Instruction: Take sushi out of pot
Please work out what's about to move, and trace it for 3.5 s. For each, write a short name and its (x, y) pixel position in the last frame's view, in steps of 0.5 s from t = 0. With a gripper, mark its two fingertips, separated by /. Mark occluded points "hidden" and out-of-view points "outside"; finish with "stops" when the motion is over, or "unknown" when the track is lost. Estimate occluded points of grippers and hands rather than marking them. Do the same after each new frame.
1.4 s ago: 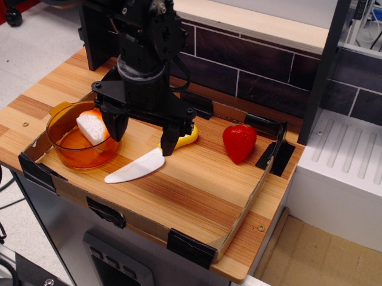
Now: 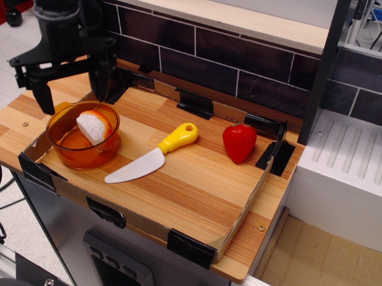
white and orange toy sushi: (94, 127) (94, 127) (95, 128) (91, 130) (87, 131) (84, 108) (116, 97) (147, 94)
black robot gripper: (50, 114)/(101, 101) (64, 133)/(113, 120) (67, 141)/(113, 126) (66, 145)/(111, 130) (73, 144)/(106, 132) (68, 115)/(101, 104) (102, 106)/(130, 94) (133, 103)/(158, 91)

